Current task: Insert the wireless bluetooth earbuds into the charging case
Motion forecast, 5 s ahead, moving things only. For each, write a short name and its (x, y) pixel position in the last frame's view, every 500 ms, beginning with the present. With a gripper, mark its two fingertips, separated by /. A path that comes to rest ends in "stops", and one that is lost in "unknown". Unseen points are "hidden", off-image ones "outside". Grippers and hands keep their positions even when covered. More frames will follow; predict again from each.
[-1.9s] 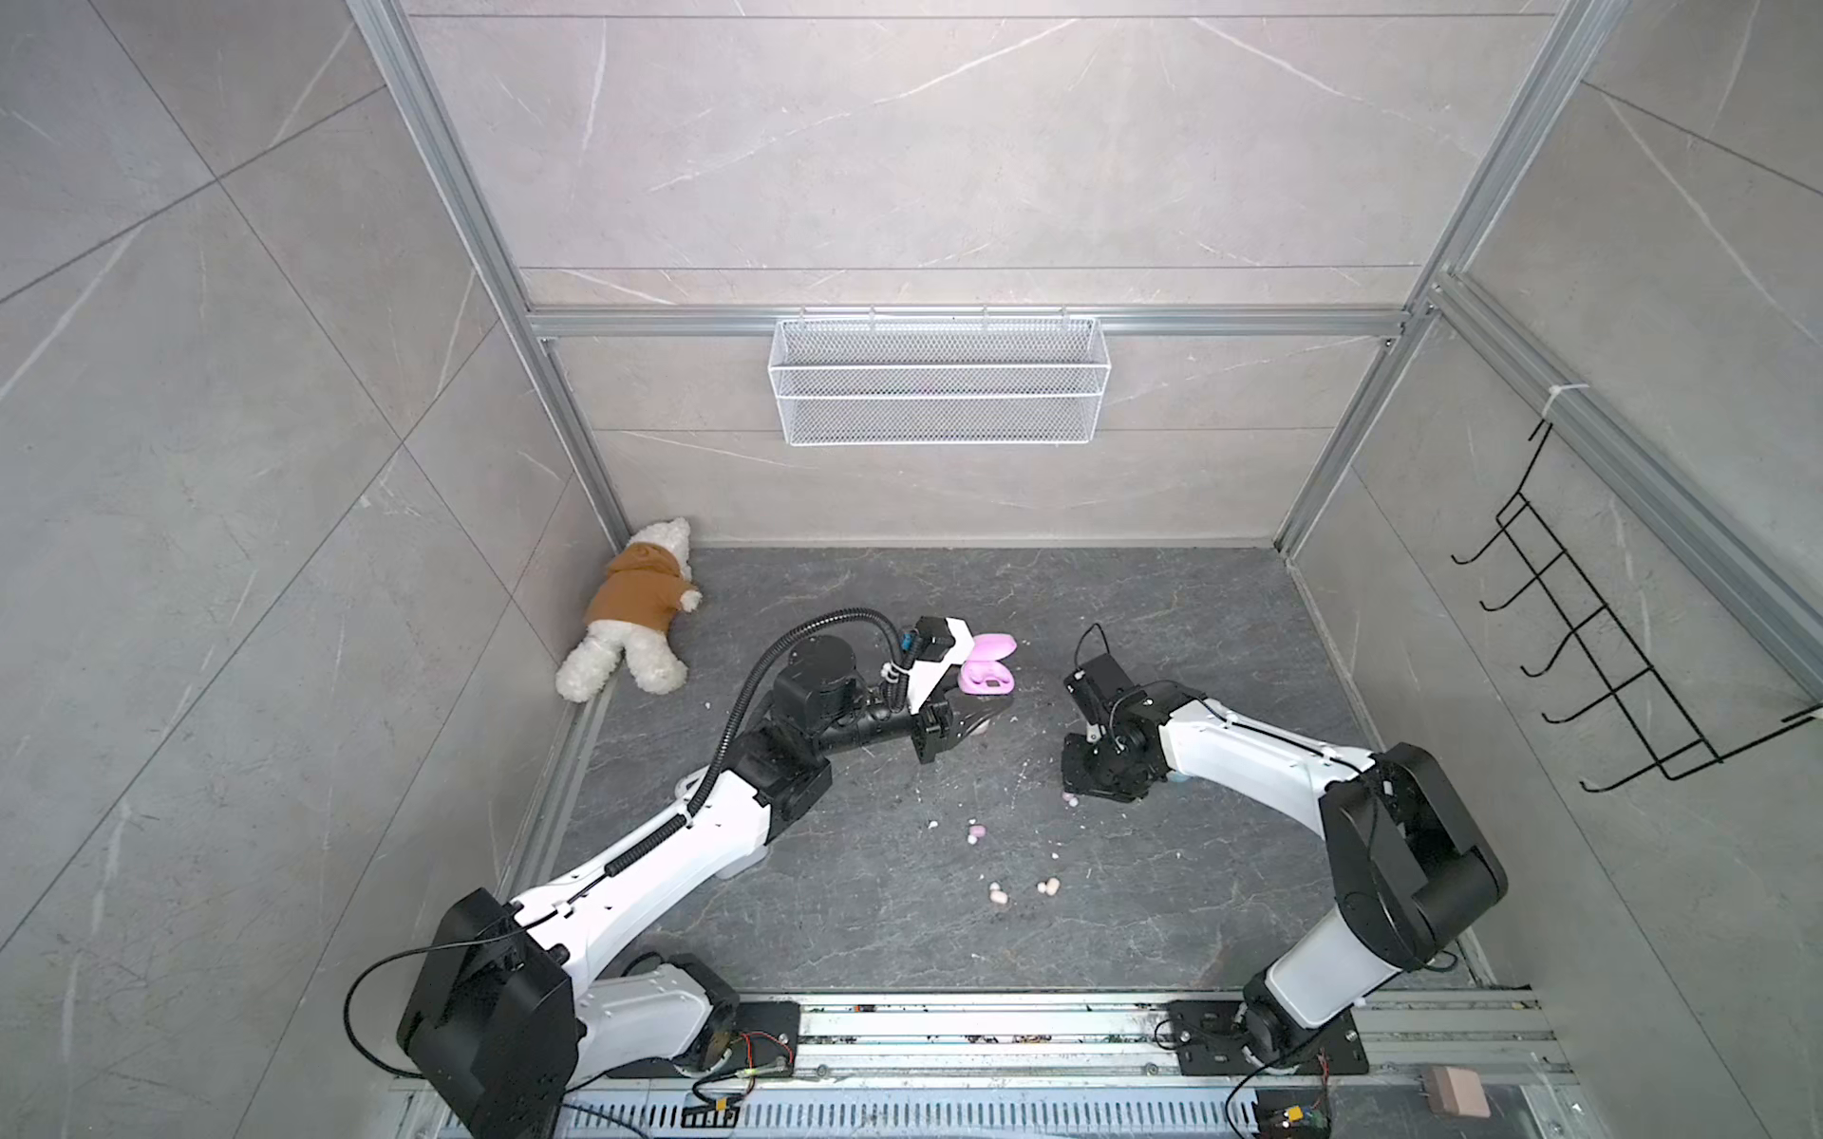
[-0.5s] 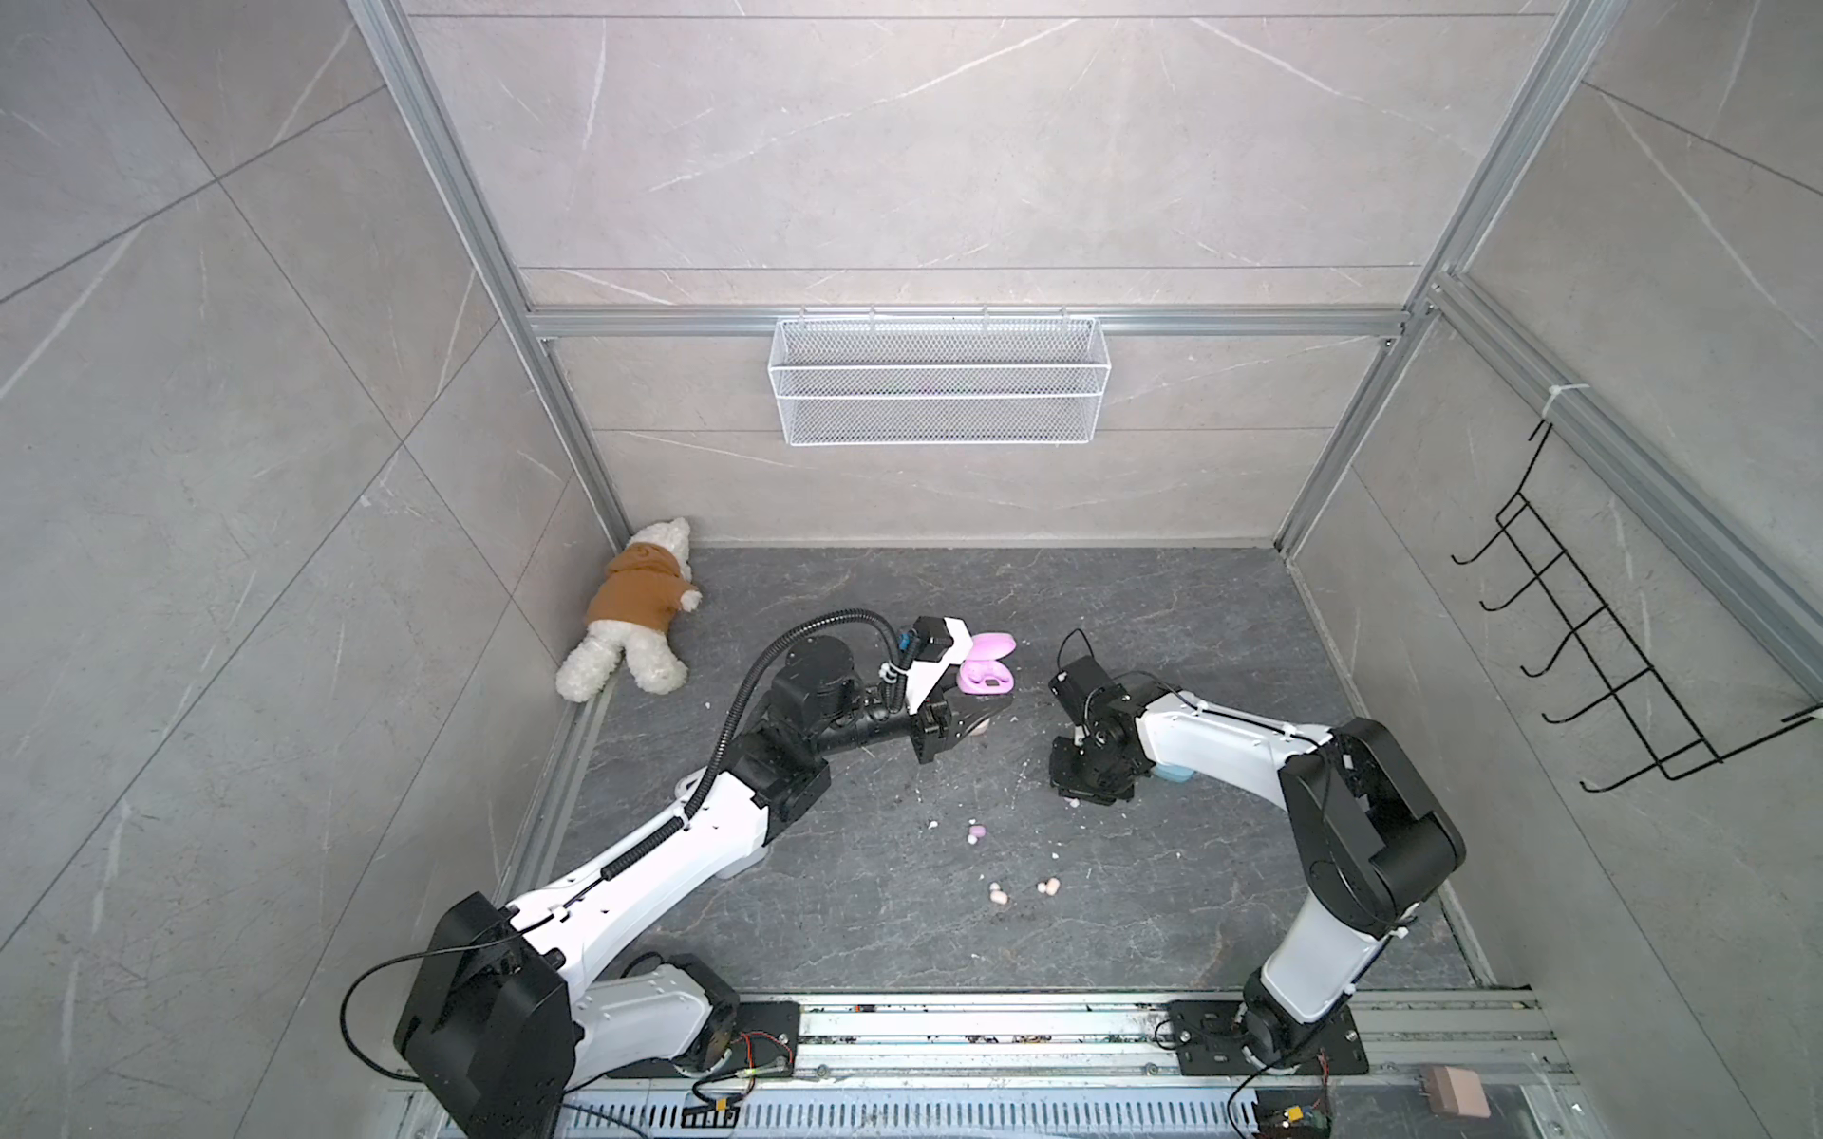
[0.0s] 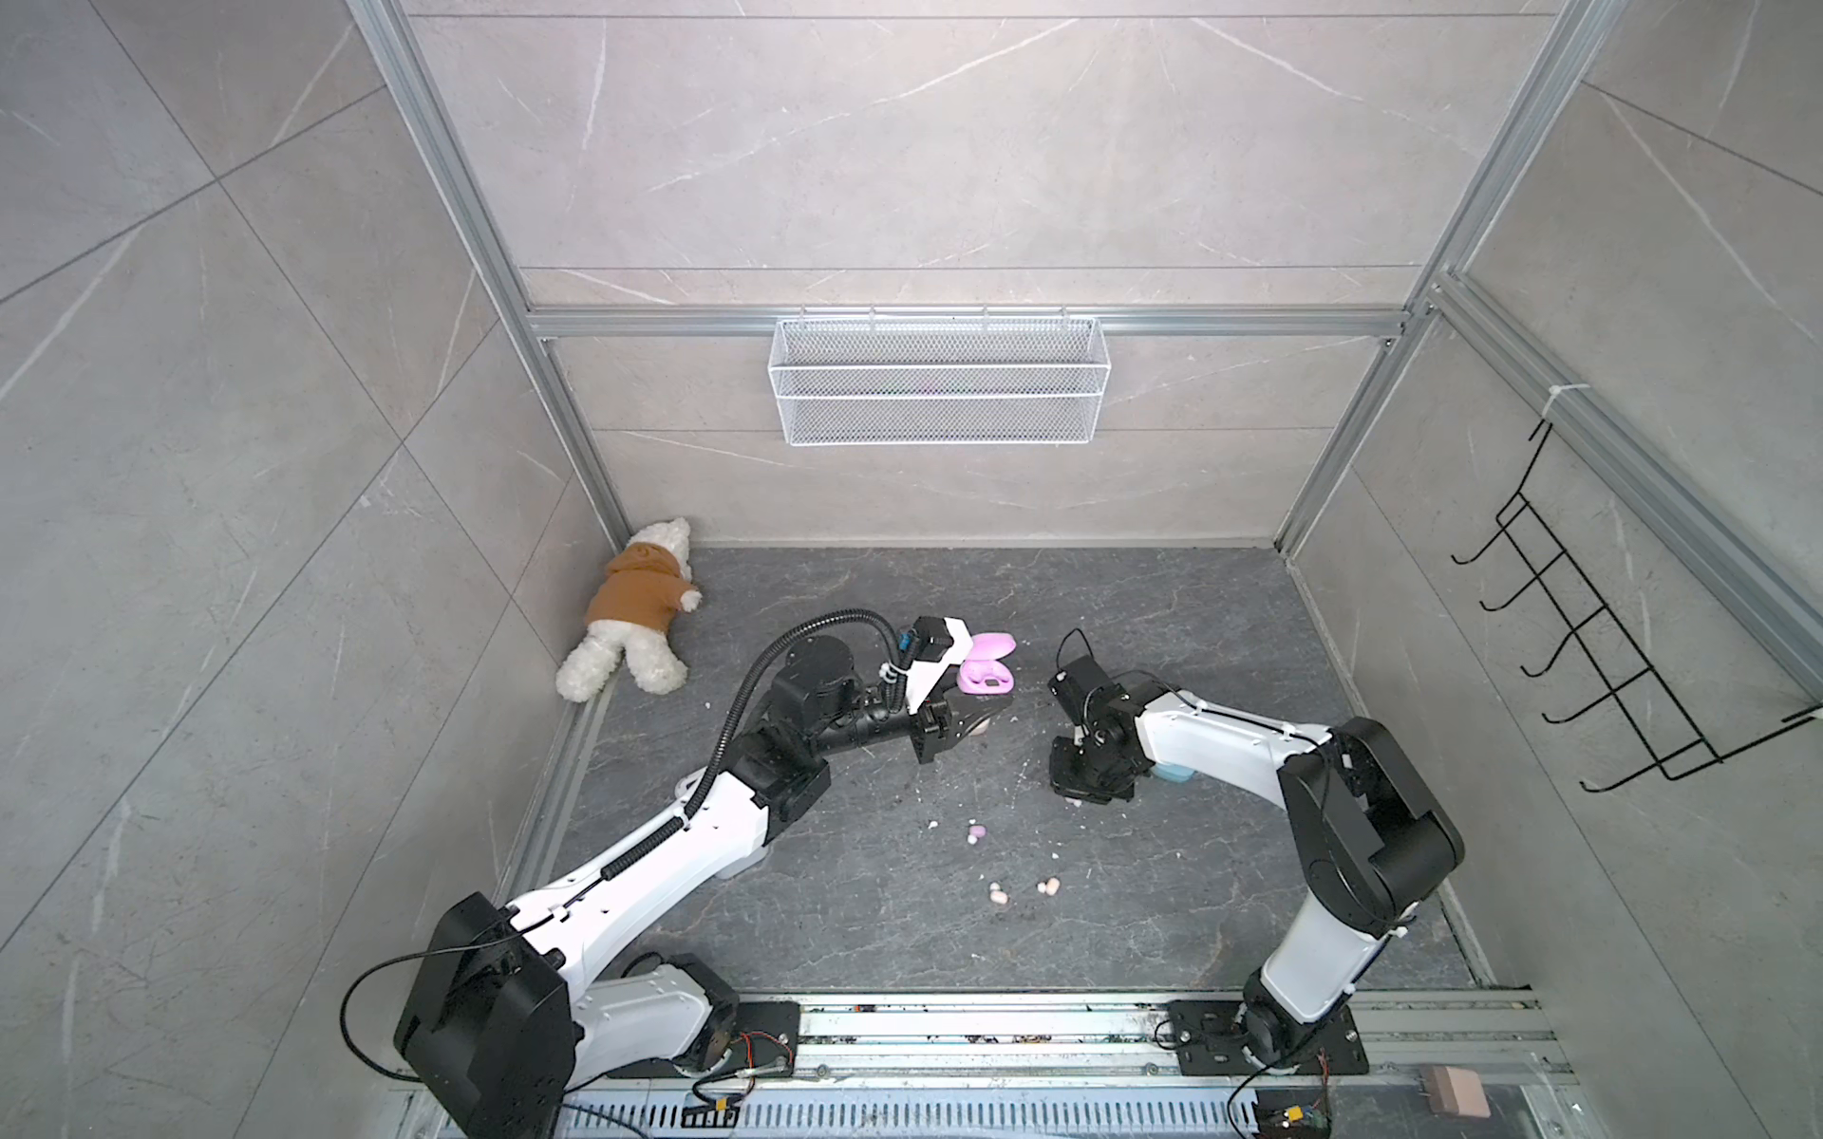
pink charging case: (986, 666) (1005, 662) (1025, 658) (1048, 653) stops
pink earbud: (1071, 800) (1085, 750) (1099, 699) (1100, 679) (1087, 677) (1077, 673) (1073, 676) stops
robot's left gripper: (996, 665)/(1009, 695) (997, 656)/(1011, 686) (1025, 649)/(1036, 682) (1068, 660)/(1073, 692) (1078, 665)/(1081, 698) stops
robot's right gripper: (1065, 792)/(1075, 794) (1075, 740)/(1085, 742) (1112, 649)/(1119, 649) (1095, 669)/(1098, 666) (1072, 669)/(1076, 666) (1073, 665)/(1077, 663) (1068, 667)/(1072, 665) (1068, 670)/(1072, 667) (1064, 670)/(1068, 668) stops

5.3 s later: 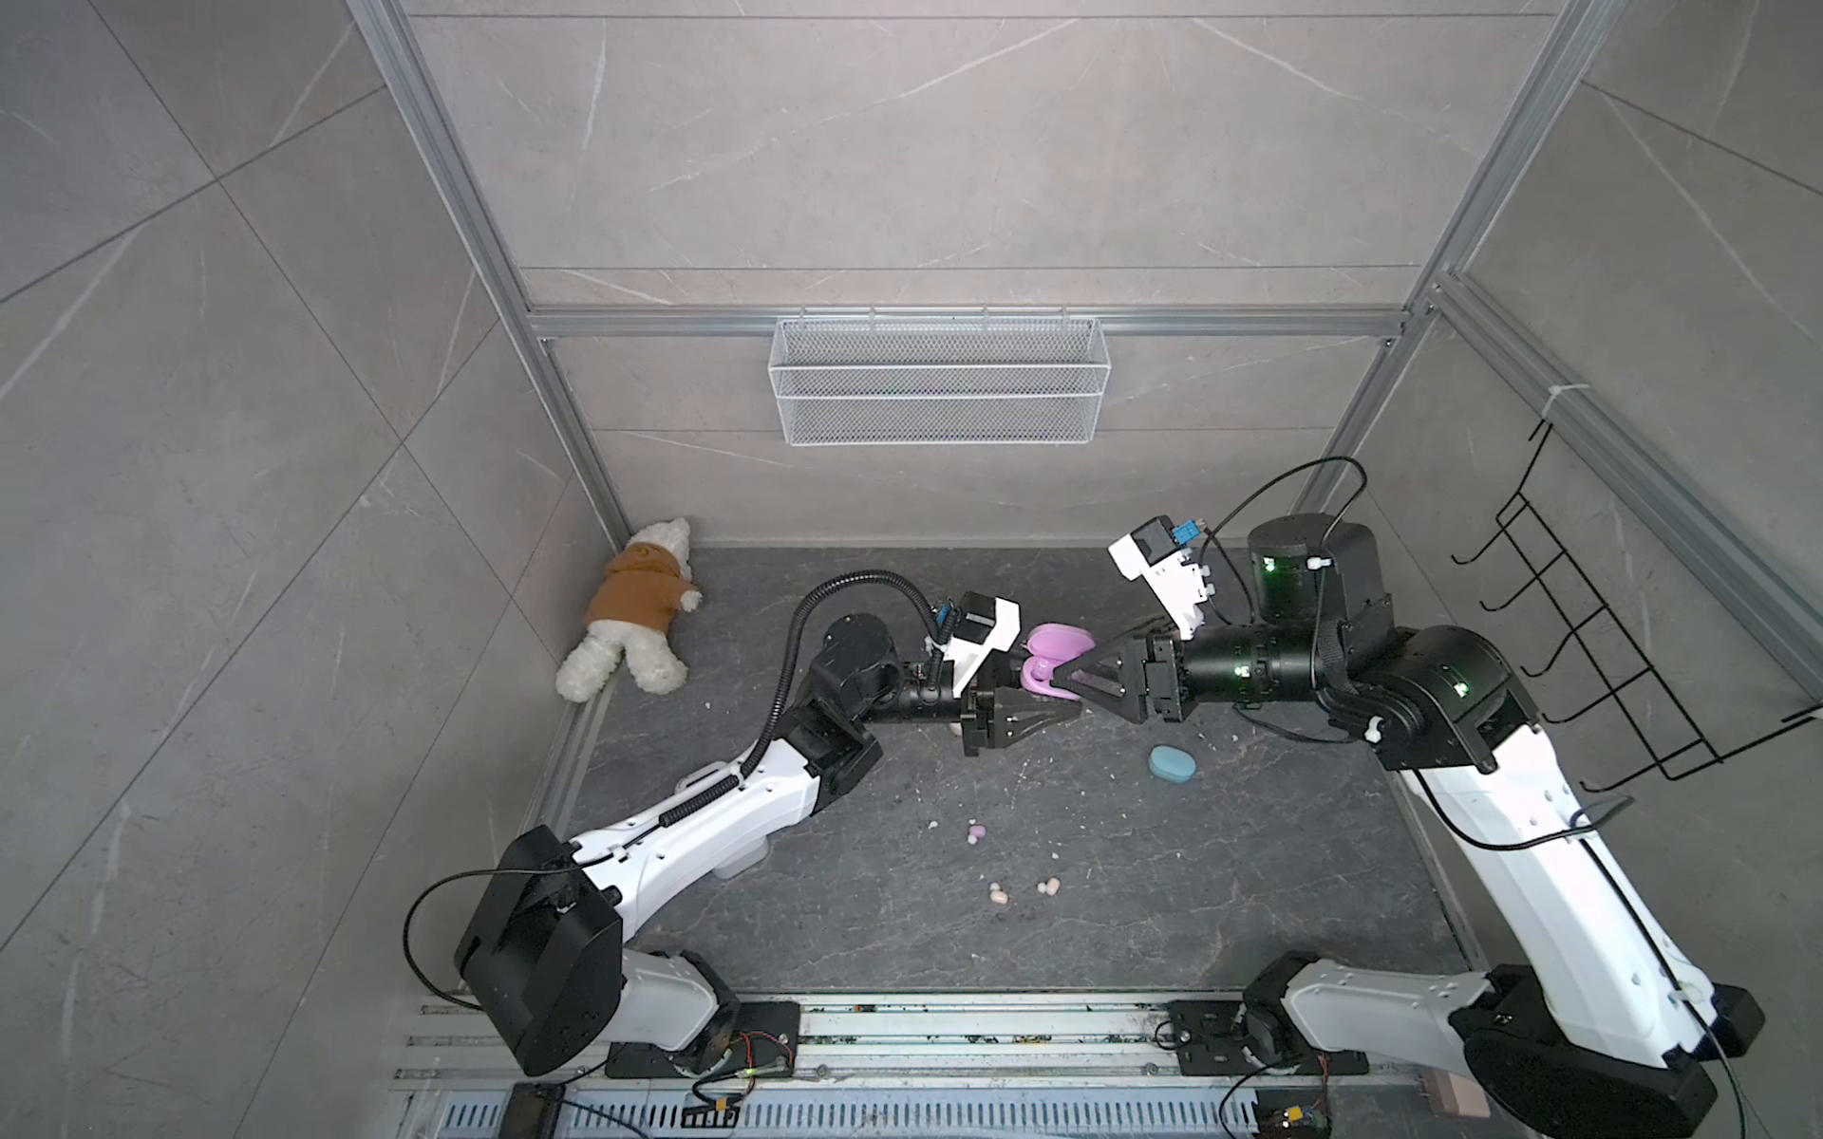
pink charging case: (1054, 661) (1048, 658) (959, 620) (921, 616) stops
pink earbud: (1060, 681) (1048, 681) (968, 636) (933, 630) stops
pink earbud: (974, 831) (974, 831) (974, 831) (974, 831) (974, 831) (973, 831) (968, 829) (968, 829) (968, 829) (975, 831) (1004, 787)
robot's left gripper: (1076, 673)/(1079, 707) (1065, 661)/(1070, 695) (971, 619)/(985, 646) (933, 617)/(951, 643) stops
robot's right gripper: (1055, 675)/(1080, 661) (1065, 684)/(1090, 667) (1053, 773)/(1085, 759) (975, 832)/(1012, 835) (956, 834)/(994, 846) (947, 824)/(984, 837) (940, 813)/(976, 822) (948, 822)/(974, 822) (955, 826)/(972, 825) (962, 825)/(971, 824) (981, 795)/(990, 796)

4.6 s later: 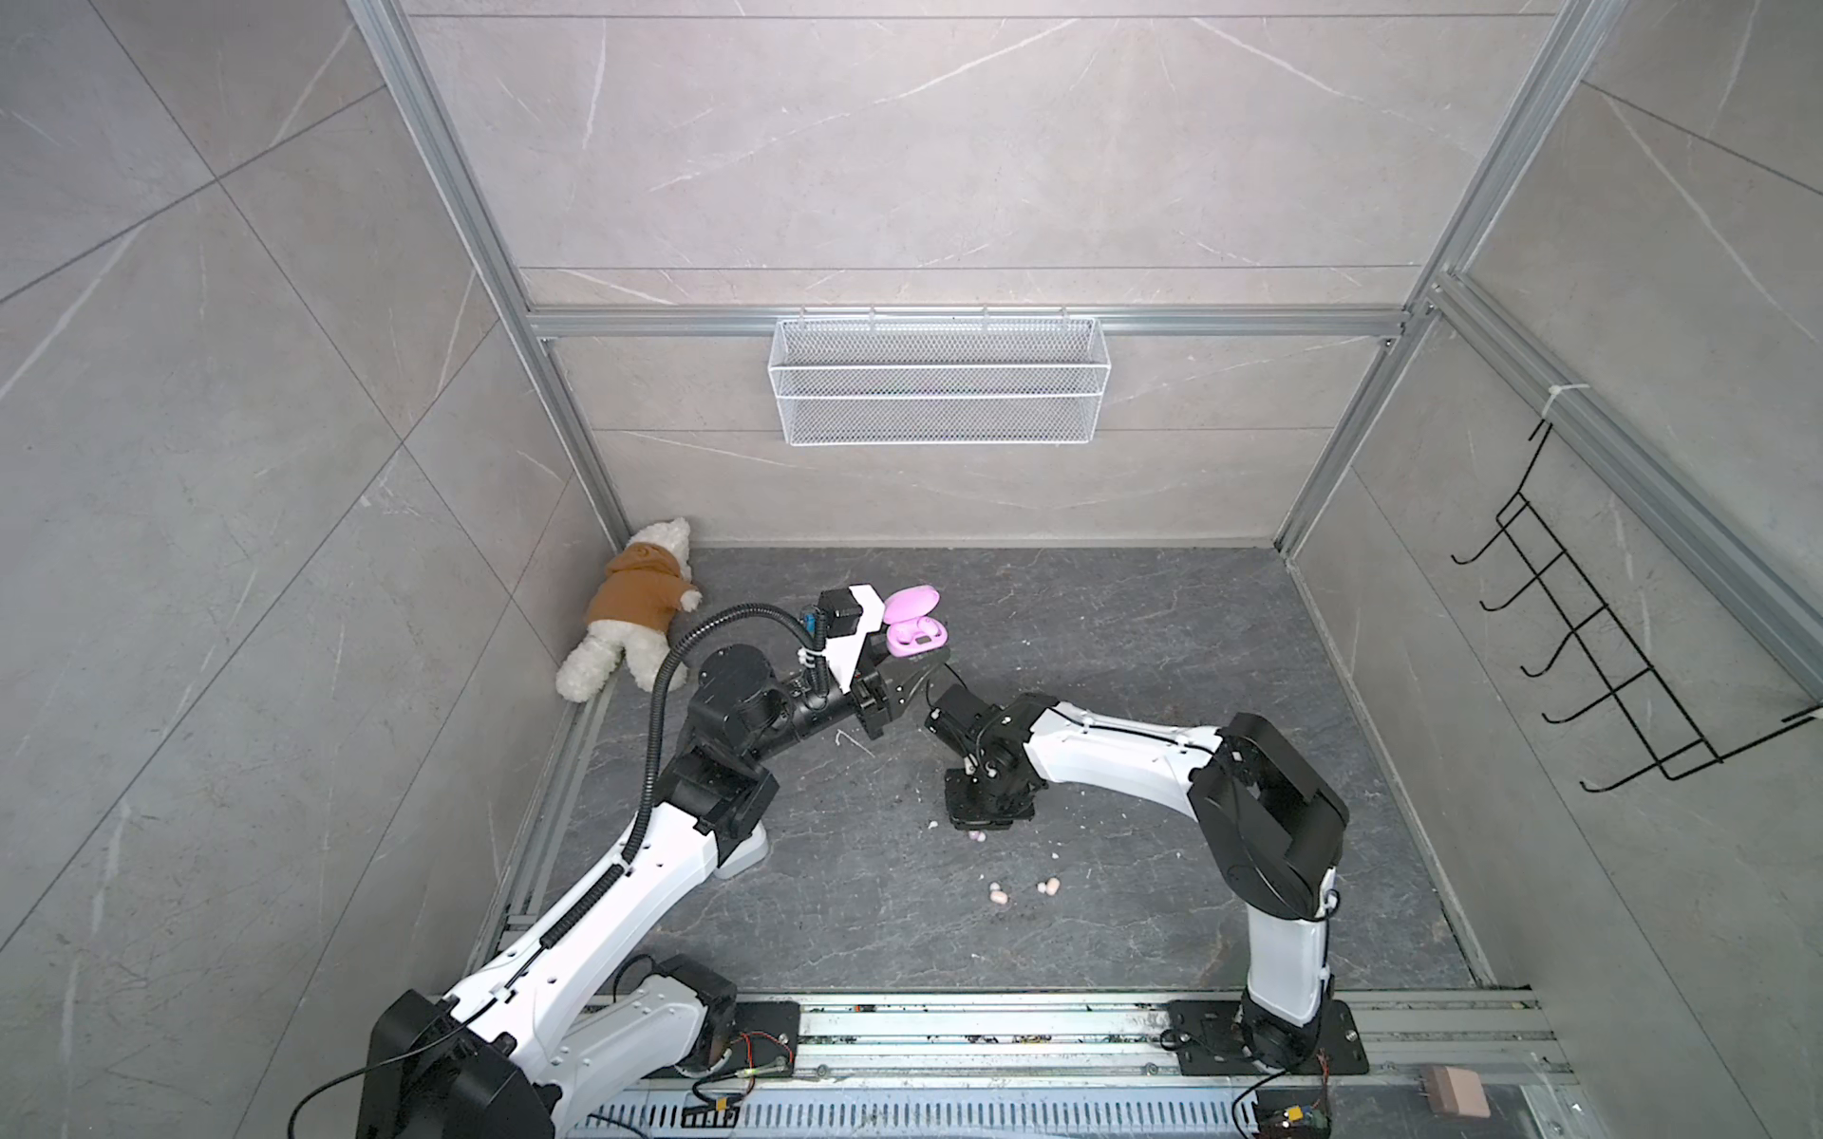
pink charging case: (911, 621) (924, 617) (937, 613) (963, 614) (996, 615) (1019, 621) stops
pink earbud: (926, 635) (937, 631) (949, 627) (974, 629) (1005, 632) (1020, 635) hidden hidden hidden hidden hidden
pink earbud: (977, 831) (1011, 776) (1044, 720) (1056, 663) (1036, 632) (1023, 624) hidden hidden hidden hidden hidden
robot's left gripper: (925, 623)/(944, 649) (932, 627)/(950, 652) (945, 617)/(962, 642) (976, 617)/(991, 644) (1011, 618)/(1024, 646) (1034, 620)/(1047, 649) stops
robot's right gripper: (967, 824)/(976, 824) (987, 786)/(996, 786) (1041, 713)/(1049, 716) (1058, 639)/(1066, 641) (1033, 609)/(1039, 612) (1020, 614)/(1025, 617) (1015, 618)/(1020, 620) (1016, 620)/(1022, 622) (1012, 623)/(1020, 627) (1018, 620)/(1034, 625) (1050, 587)/(1071, 591)

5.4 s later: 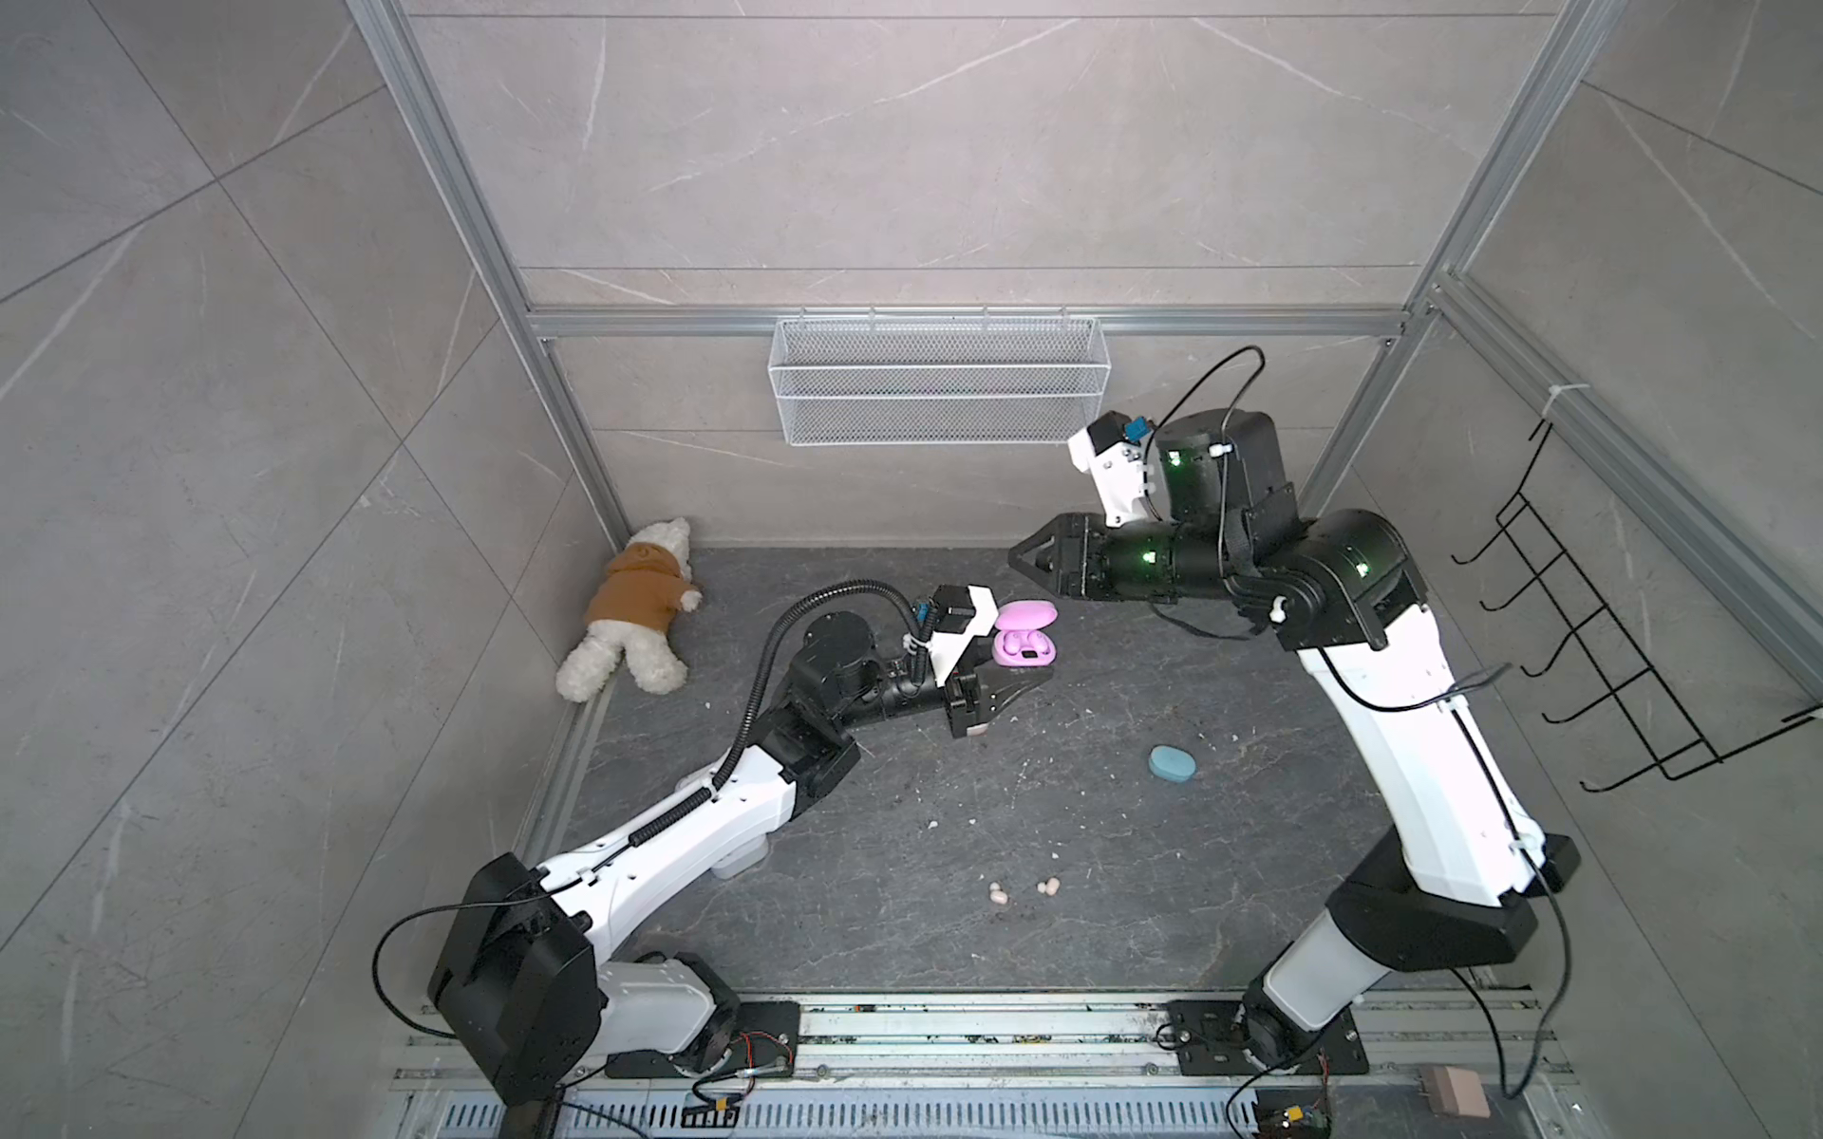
robot's left gripper: (1037, 634)/(1050, 667) (1036, 636)/(1048, 669) (1035, 637)/(1048, 669) (1035, 639)/(1047, 671) (1035, 640)/(1047, 672) (1035, 640)/(1047, 672) (1034, 640)/(1046, 671) (1000, 644)/(1034, 712) (942, 668)/(993, 725) (903, 695)/(963, 739) (893, 692)/(955, 733)
robot's right gripper: (1011, 558)/(1037, 561) (1019, 607)/(1046, 605) (1025, 632)/(1051, 629) (1016, 653)/(1067, 643) (1001, 650)/(1059, 643) (979, 658)/(1030, 652) (984, 655)/(1030, 651) (1048, 661)/(1096, 658) (1081, 736)/(1125, 737) (1082, 757)/(1123, 759) (1084, 767)/(1125, 769)

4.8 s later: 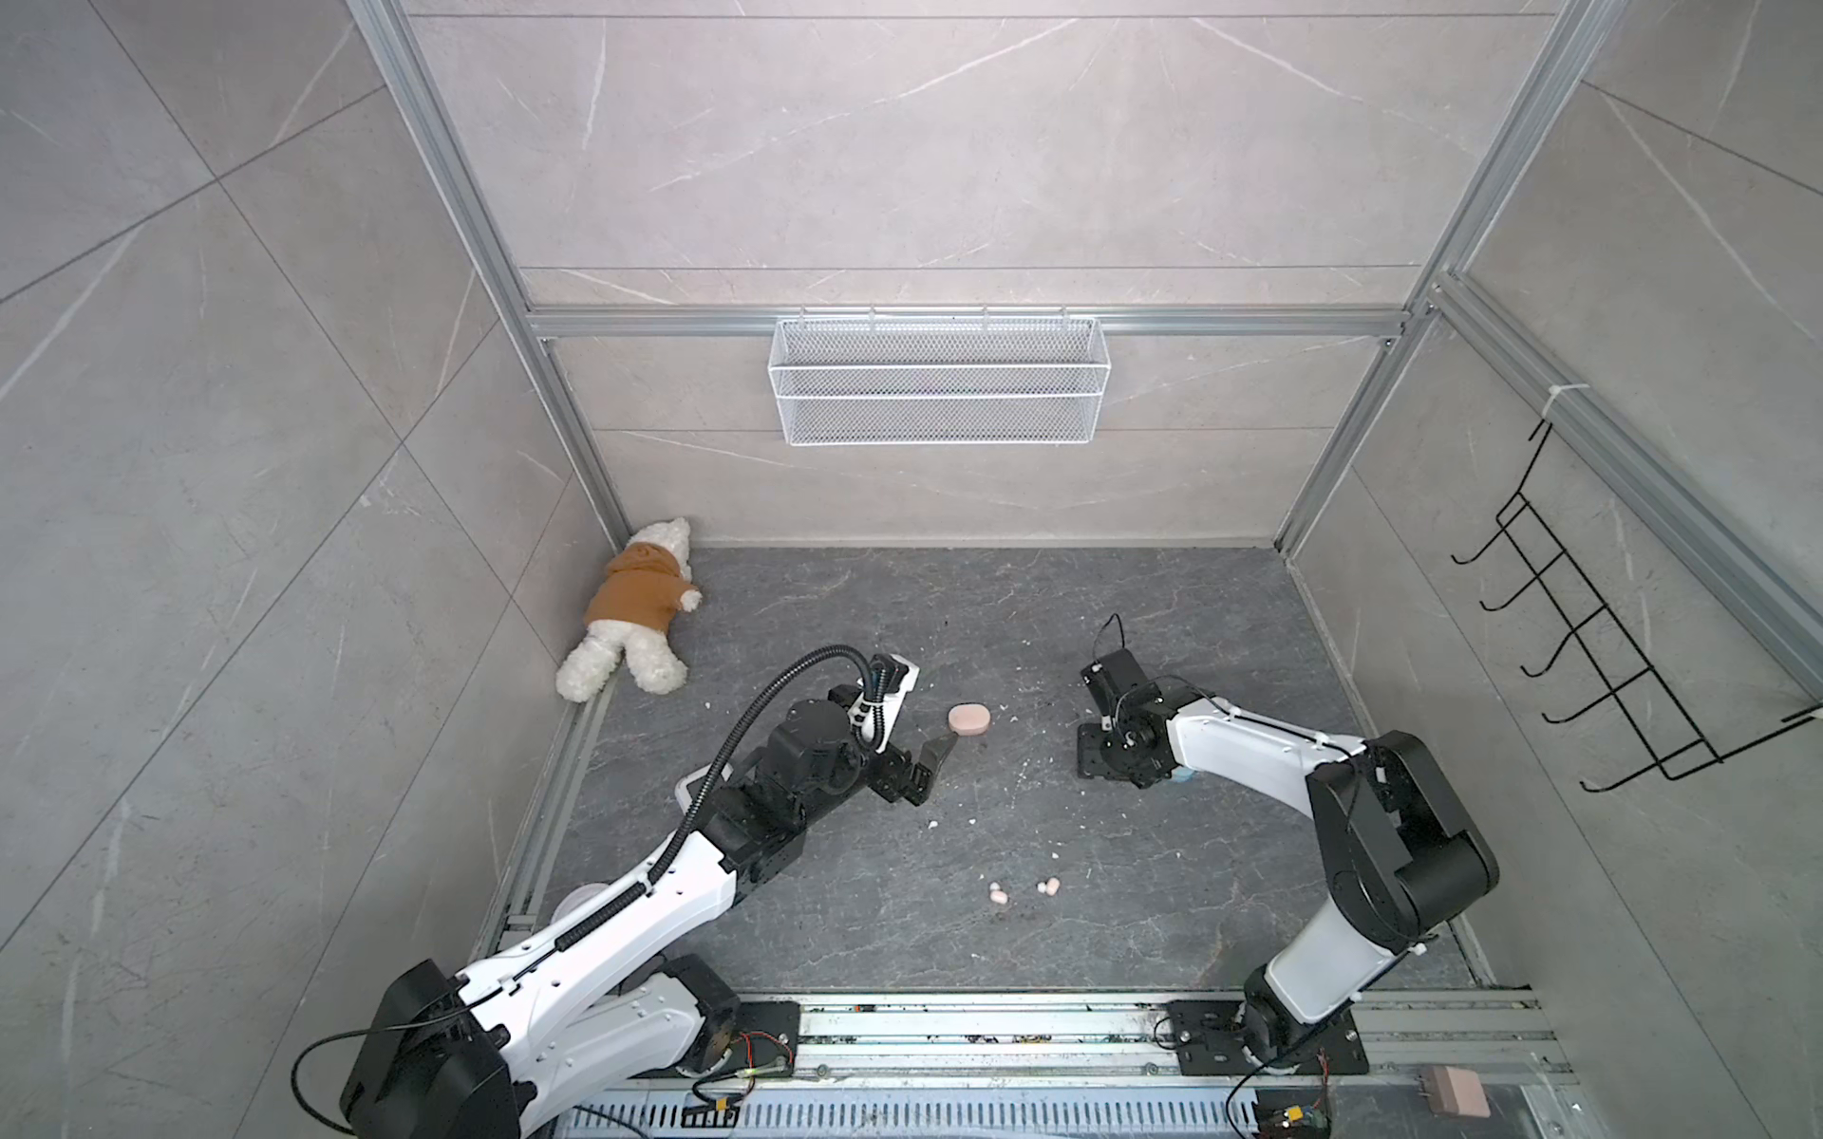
peach charging case: (968, 718) (968, 718) (968, 718) (968, 718) (968, 718) (968, 718) (968, 718) (968, 718) (980, 709) (1012, 701) (1034, 704)
robot's left gripper: (893, 692)/(956, 733) (893, 691)/(956, 732) (851, 704)/(918, 725) (838, 719)/(900, 729) (845, 735)/(906, 744) (849, 735)/(908, 745) (851, 736)/(910, 747) (850, 737)/(910, 746) (858, 727)/(919, 745) (900, 706)/(958, 745) (993, 694)/(1033, 766)
robot's right gripper: (1083, 761)/(1124, 764) (1077, 769)/(1136, 773) (1050, 731)/(1112, 737) (960, 714)/(1019, 713) (941, 708)/(999, 704) (947, 718)/(994, 712) (947, 720)/(992, 715) (949, 721)/(987, 716) (959, 710)/(998, 705) (998, 695)/(1042, 690) (1023, 702)/(1067, 698)

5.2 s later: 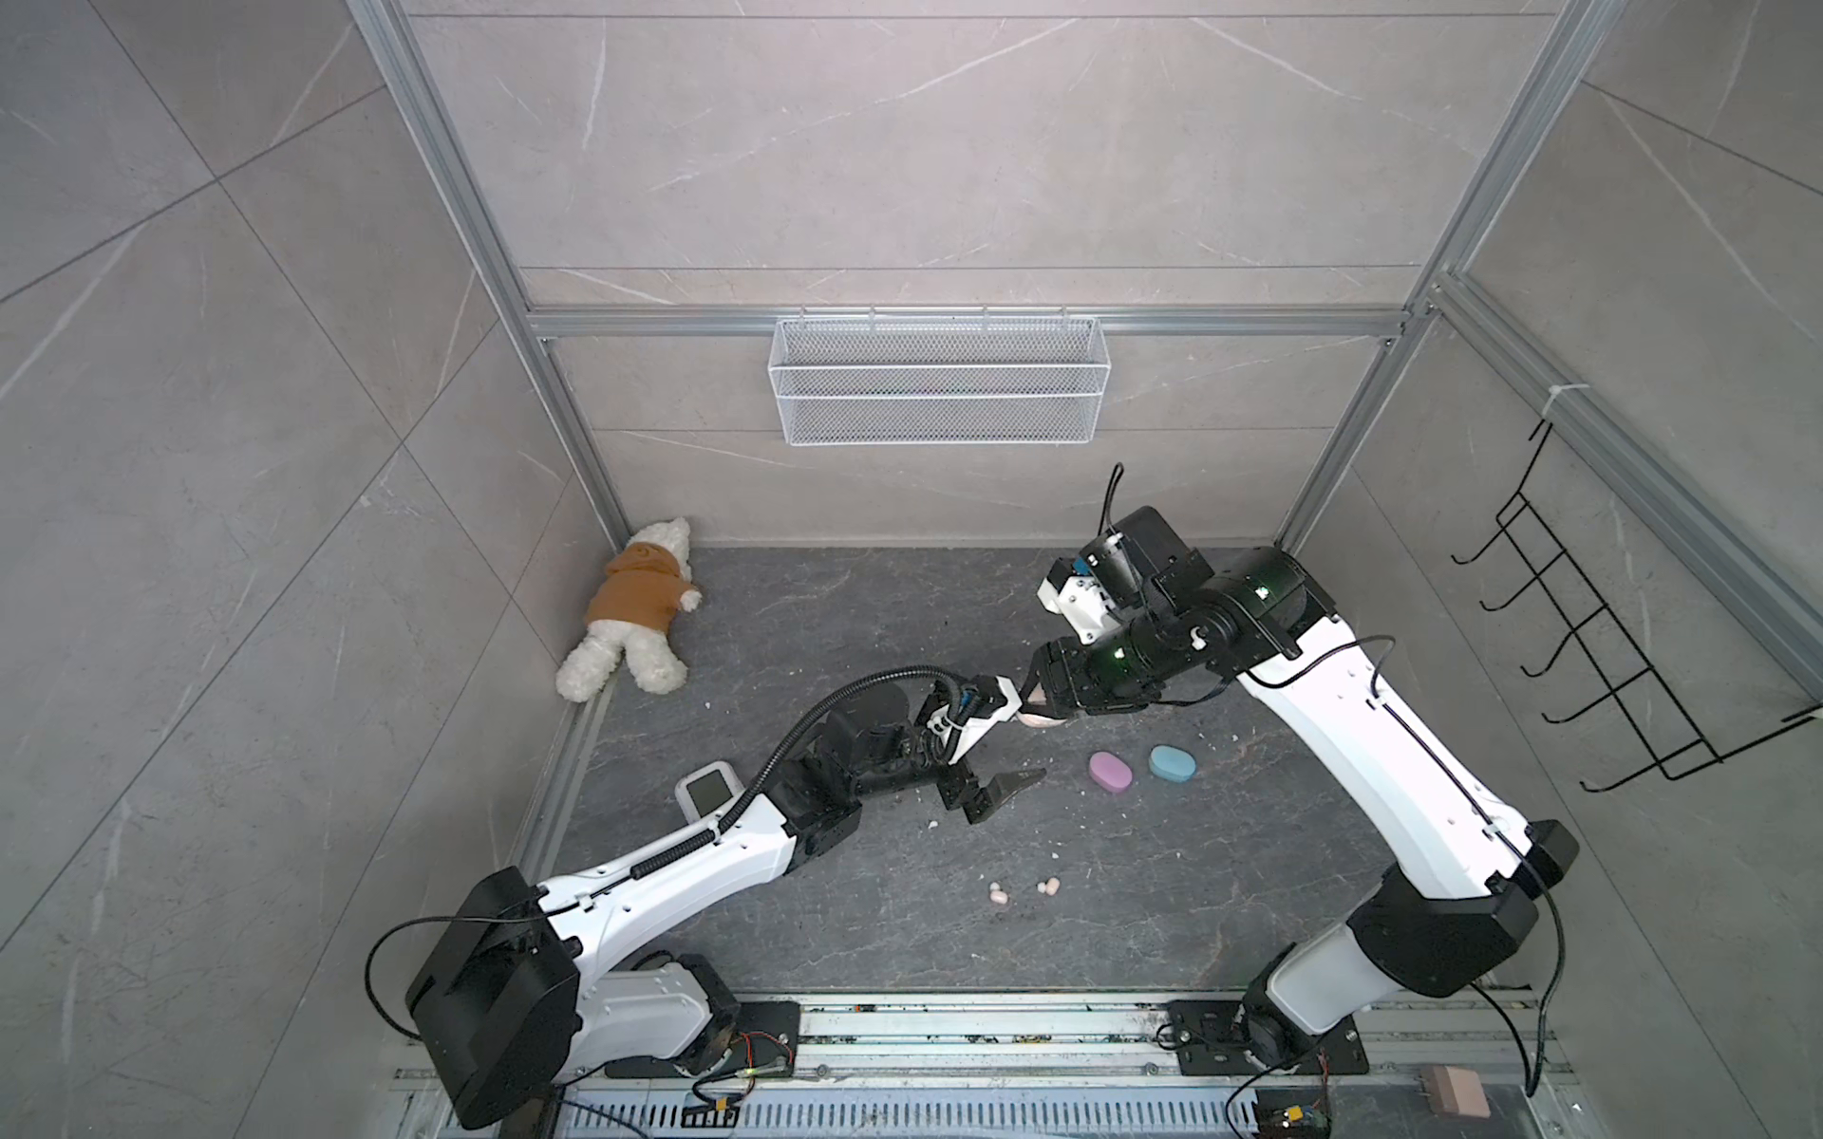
robot's left gripper: (1010, 694)/(1046, 768) (1031, 686)/(1059, 753) (1041, 691)/(1062, 747) (1046, 695)/(1063, 740) (1047, 697)/(1061, 733) (1050, 696)/(1063, 730) (1052, 702)/(1064, 737) (1049, 703)/(1061, 737) (1036, 720)/(1049, 754) stops
robot's right gripper: (1022, 706)/(1066, 702) (1018, 709)/(1061, 707) (1016, 711)/(1058, 709) (1015, 712)/(1057, 711) (1014, 713)/(1057, 711) (1017, 710)/(1060, 709) (1010, 705)/(1063, 704) (1027, 690)/(1091, 689) (1076, 697)/(1140, 671) (1057, 758)/(1100, 695) (1038, 752)/(1077, 683)

